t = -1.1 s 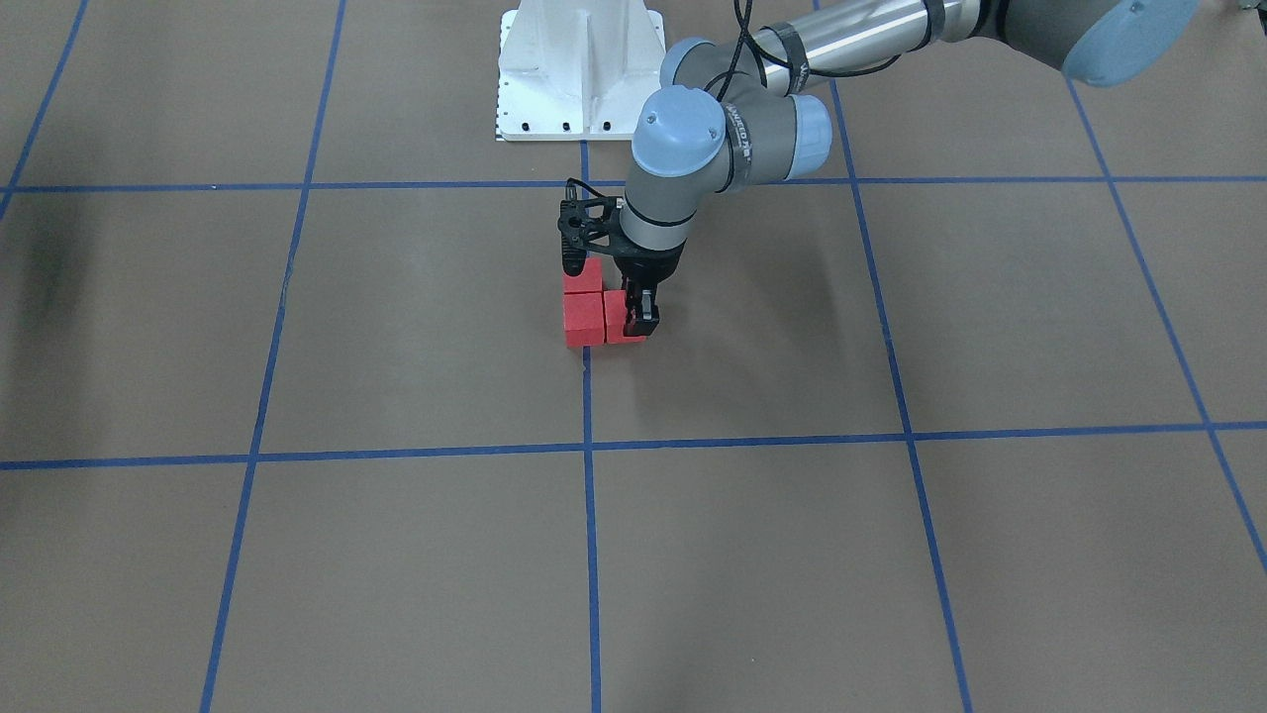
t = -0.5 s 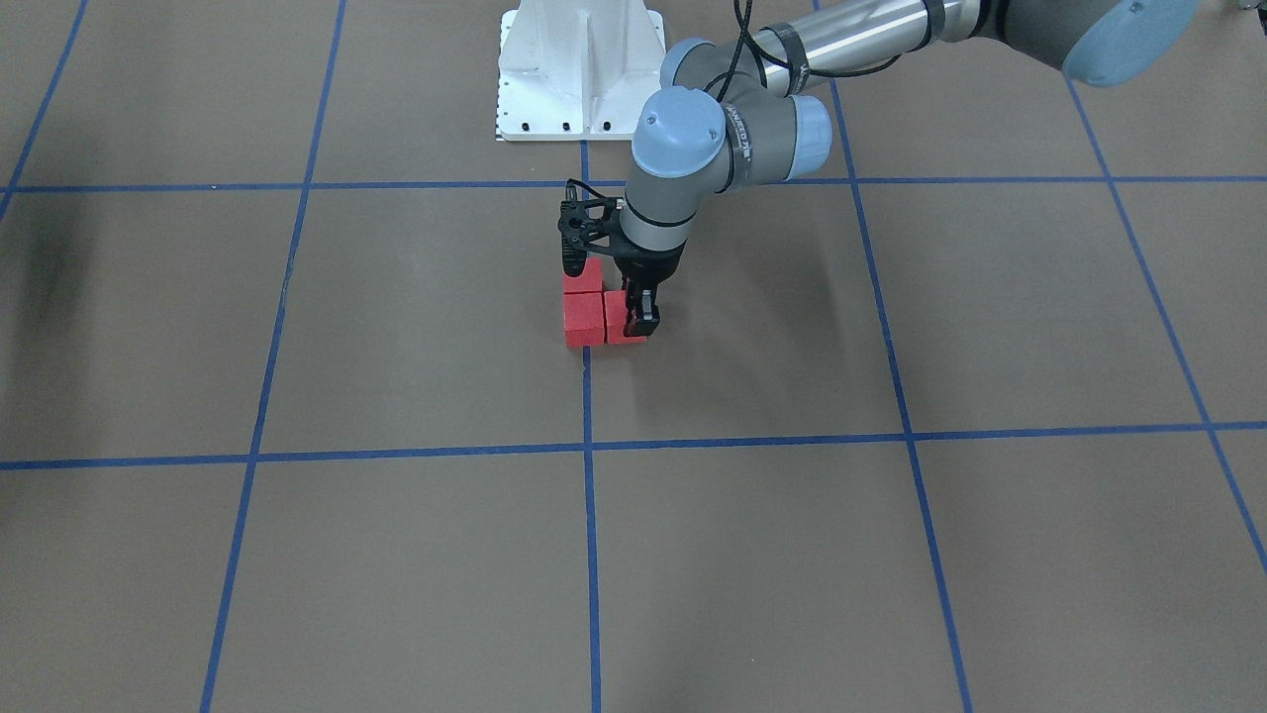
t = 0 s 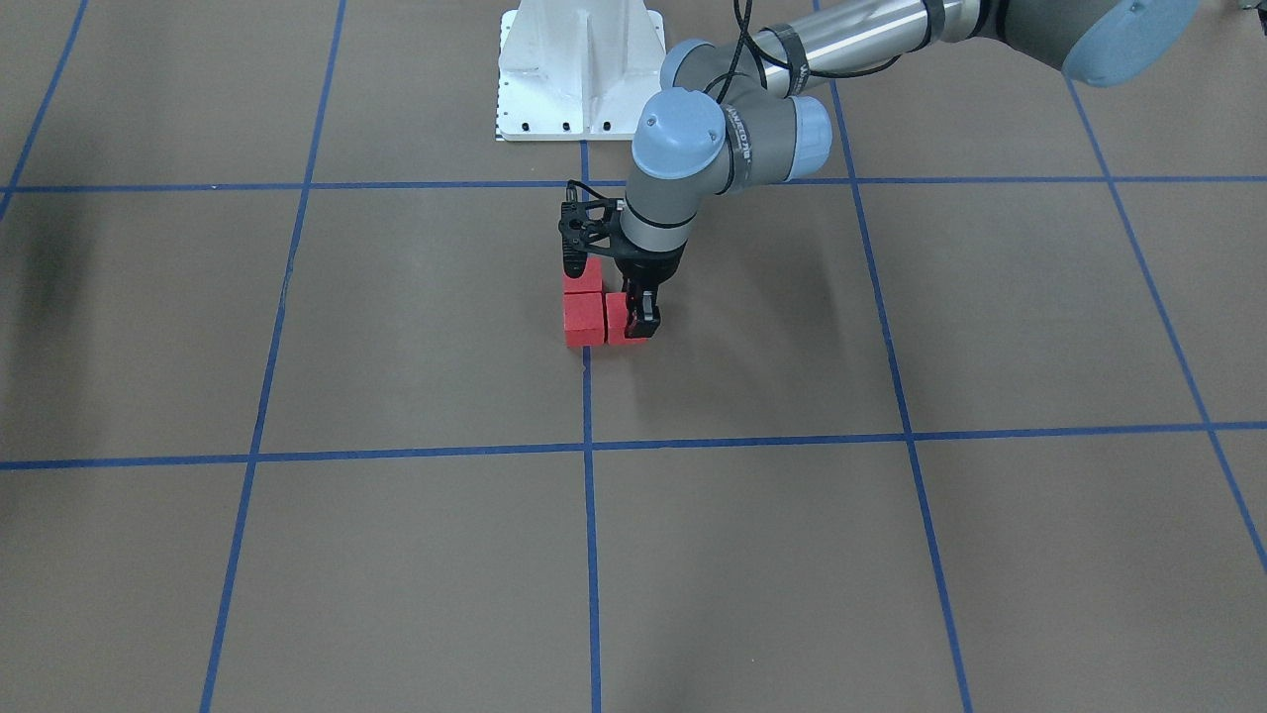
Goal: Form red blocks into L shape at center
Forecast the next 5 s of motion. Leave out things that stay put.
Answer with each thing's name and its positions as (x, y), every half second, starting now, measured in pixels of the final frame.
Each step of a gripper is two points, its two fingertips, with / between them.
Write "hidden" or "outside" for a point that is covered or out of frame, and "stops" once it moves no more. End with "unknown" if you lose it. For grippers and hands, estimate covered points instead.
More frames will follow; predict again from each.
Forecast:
robot's left gripper: (630, 337)/(627, 302) (630, 341)/(626, 290) (639, 323)/(632, 263) (808, 336)/(772, 269) (1174, 323)/(1098, 281) outside outside stops

